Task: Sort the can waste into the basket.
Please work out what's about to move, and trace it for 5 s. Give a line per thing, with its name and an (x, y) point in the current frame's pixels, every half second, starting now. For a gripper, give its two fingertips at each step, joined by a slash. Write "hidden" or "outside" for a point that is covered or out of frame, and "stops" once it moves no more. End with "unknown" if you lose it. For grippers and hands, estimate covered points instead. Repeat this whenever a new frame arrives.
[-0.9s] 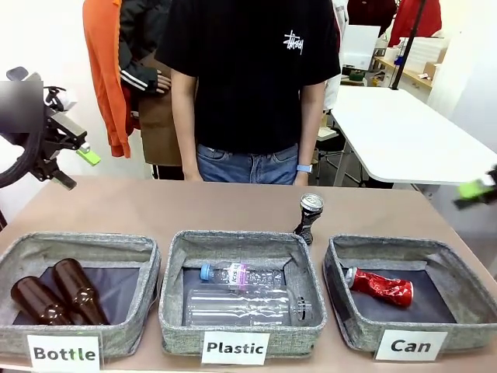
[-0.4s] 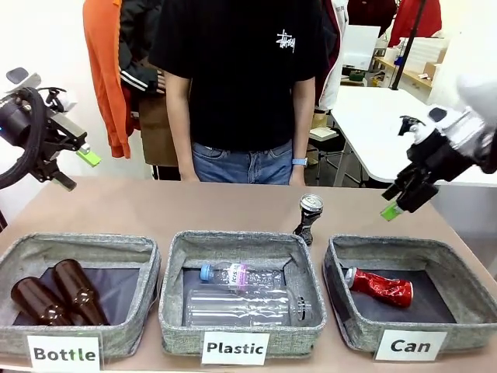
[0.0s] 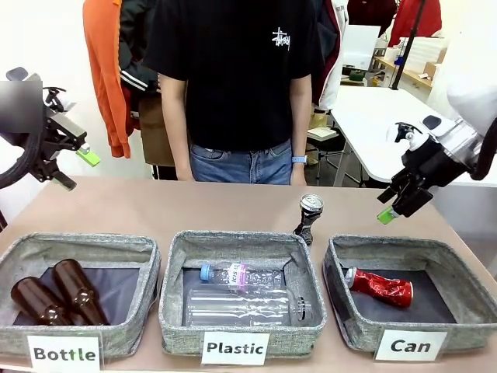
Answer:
crushed black can: (308, 220) (308, 220) (308, 220) (308, 220) (308, 220) (308, 220) (308, 220) (308, 220) (306, 220) (306, 217) (314, 206)
robot's right gripper: (381, 202)/(381, 219) (372, 197)/(373, 214) (346, 193)/(351, 209) (331, 207)/(341, 224) (314, 217)/(326, 234) (304, 224)/(317, 240) (298, 224)/(312, 239) (292, 222)/(308, 236) (295, 229)/(300, 234) (296, 228)/(300, 232) (303, 224)/(303, 224)

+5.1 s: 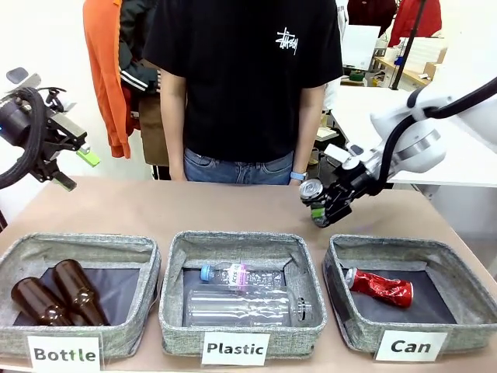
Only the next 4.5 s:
crushed black can: (316, 204) (384, 207) (407, 230) (419, 257) (408, 289) (408, 303) (407, 310) stops
robot's right gripper: (308, 218)/(308, 218) (377, 217)/(377, 217) (426, 282)/(426, 282) (418, 267)/(432, 287) (417, 264)/(431, 287) (408, 254)/(419, 277) (374, 200)/(384, 199) (383, 175)/(410, 159) (377, 173)/(403, 159) (379, 175)/(404, 161)

